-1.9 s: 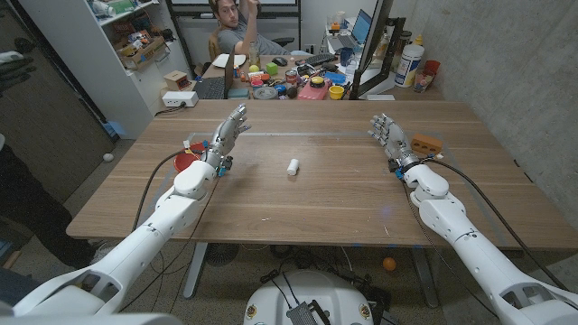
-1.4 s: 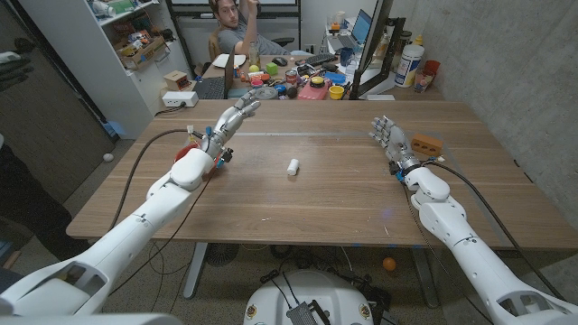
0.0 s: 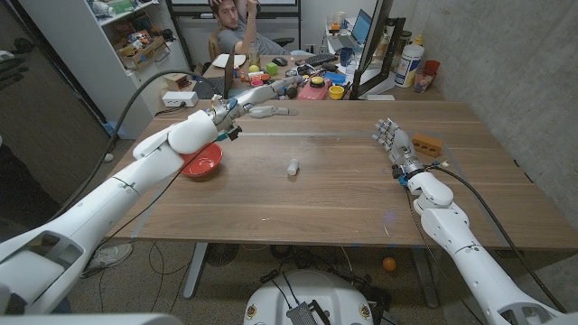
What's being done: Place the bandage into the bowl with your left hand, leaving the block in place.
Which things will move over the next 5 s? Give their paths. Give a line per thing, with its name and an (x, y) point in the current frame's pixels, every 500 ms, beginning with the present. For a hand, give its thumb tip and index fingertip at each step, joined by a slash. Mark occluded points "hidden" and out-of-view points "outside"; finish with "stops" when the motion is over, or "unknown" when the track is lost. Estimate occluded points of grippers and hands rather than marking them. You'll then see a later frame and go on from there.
left robot hand: (298, 113)/(301, 79) (303, 122)/(310, 87) (307, 131)/(317, 96) (309, 137)/(321, 105) (309, 145)/(323, 116) (308, 153)/(324, 127) (307, 161)/(323, 135) (304, 167)/(321, 143) (300, 173)/(318, 150) (297, 178)/(316, 157) (293, 181)/(313, 164)

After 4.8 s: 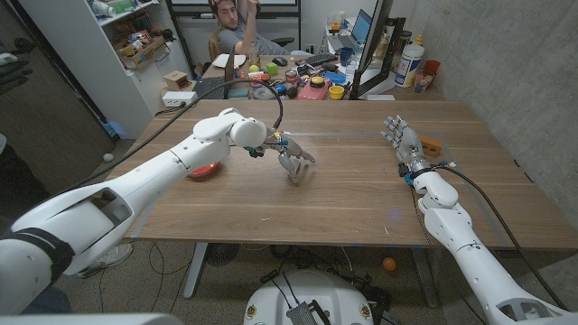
white bandage roll: (294, 167) (295, 168) (293, 170) (291, 164) (289, 158) (288, 150) (289, 137) (285, 133) (274, 135) (257, 137) (240, 139)
left robot hand: (294, 181)/(314, 162) (292, 181)/(311, 167) (286, 181)/(306, 172) (285, 172)/(302, 166) (284, 164)/(298, 161) (283, 154)/(295, 153) (282, 141)/(295, 140) (276, 136)/(291, 136) (266, 137)/(280, 138) (249, 138)/(264, 140) (233, 140)/(247, 142)
right robot hand: (382, 133)/(385, 122) (382, 133)/(385, 122) (386, 132)/(388, 121) (386, 130)/(389, 120) (387, 129)/(390, 118) (388, 127)/(391, 117) (388, 127)/(391, 116) (388, 125)/(391, 115) (385, 125)/(387, 114) (379, 124)/(382, 113) (375, 123)/(377, 112)

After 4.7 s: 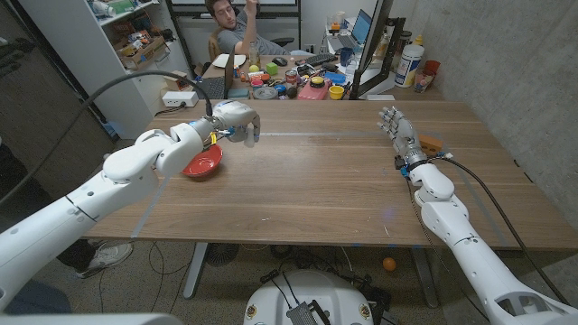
white bandage roll: (249, 138) (234, 140) (219, 140) (207, 139) (196, 137) (187, 137) (188, 143) (196, 150) (205, 154) (207, 160) (206, 160)
left robot hand: (242, 139)/(256, 141) (227, 140)/(241, 143) (212, 140)/(226, 143) (201, 139)/(214, 141) (190, 139)/(203, 140) (181, 139)/(193, 140) (182, 144)/(193, 146) (191, 151)/(203, 151) (199, 156)/(212, 154) (207, 161)/(217, 153) (209, 155)/(218, 145)
right robot hand: (377, 124)/(379, 113) (373, 123)/(375, 112) (370, 124)/(371, 113) (367, 123)/(369, 112) (365, 123)/(366, 112) stops

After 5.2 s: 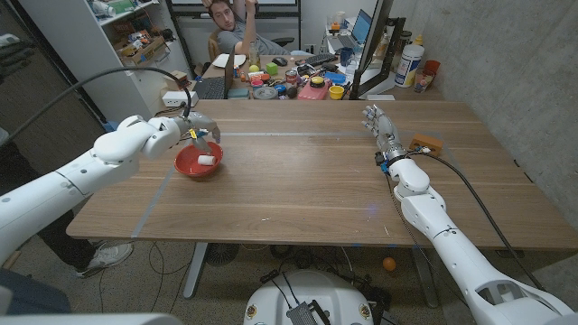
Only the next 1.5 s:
left robot hand: (210, 152)/(219, 142) (215, 140)/(221, 127) (219, 127)/(225, 111) (226, 118)/(228, 92)

